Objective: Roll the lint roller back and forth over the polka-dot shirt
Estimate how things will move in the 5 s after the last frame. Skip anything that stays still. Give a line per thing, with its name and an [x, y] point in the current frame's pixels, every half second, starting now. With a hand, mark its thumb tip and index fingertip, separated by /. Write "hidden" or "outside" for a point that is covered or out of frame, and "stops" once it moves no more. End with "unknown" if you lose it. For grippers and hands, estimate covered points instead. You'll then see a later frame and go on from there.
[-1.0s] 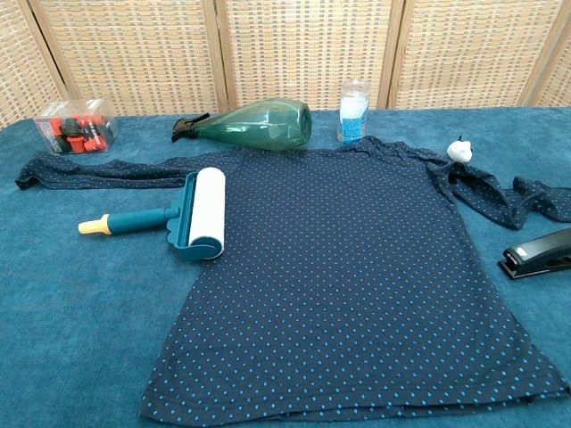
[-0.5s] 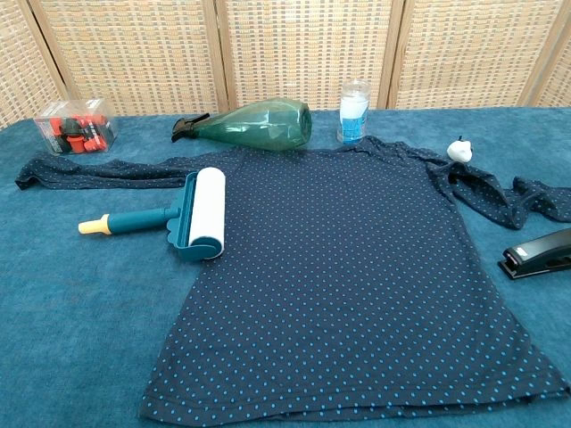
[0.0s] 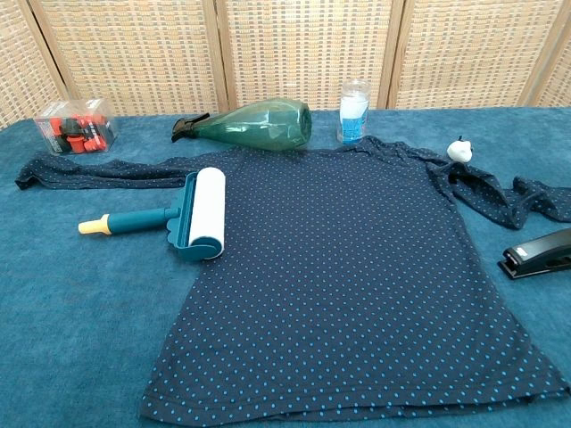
teal lint roller: [176, 217] [176, 217] [176, 217] [176, 217] [176, 217] [176, 217] [178, 216] [191, 208] [206, 210] [228, 223] [282, 222]
left robot hand: outside outside [9, 196]/[20, 169] [48, 206]/[58, 181] [91, 219]/[99, 198] [104, 230]/[115, 208] [115, 235]/[122, 211] [122, 215]/[127, 191] [133, 211]/[139, 187] [157, 223]/[163, 199] [210, 228]/[217, 204]

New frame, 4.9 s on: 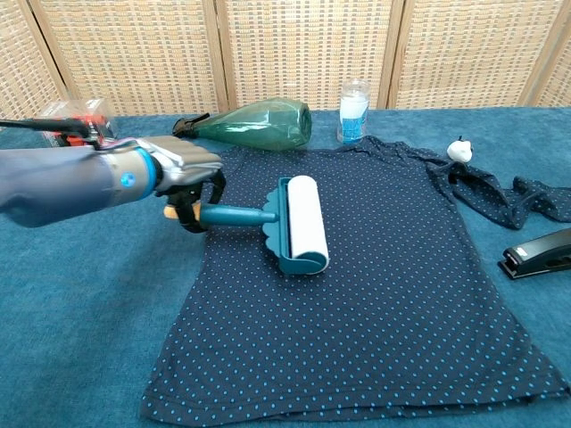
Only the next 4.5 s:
teal lint roller: [277, 222] [303, 224] [237, 222] [213, 220] [272, 230] [279, 233] [222, 226] [169, 221] [148, 222] [144, 224]
left robot hand: [205, 228]/[212, 204] [231, 229]/[237, 204] [170, 223]/[177, 200] [147, 224]/[155, 201] [200, 237]/[208, 213] [207, 240]/[215, 215] [155, 229]/[163, 205] [104, 227]/[111, 203] [68, 208]/[85, 151] [49, 186]/[75, 96]

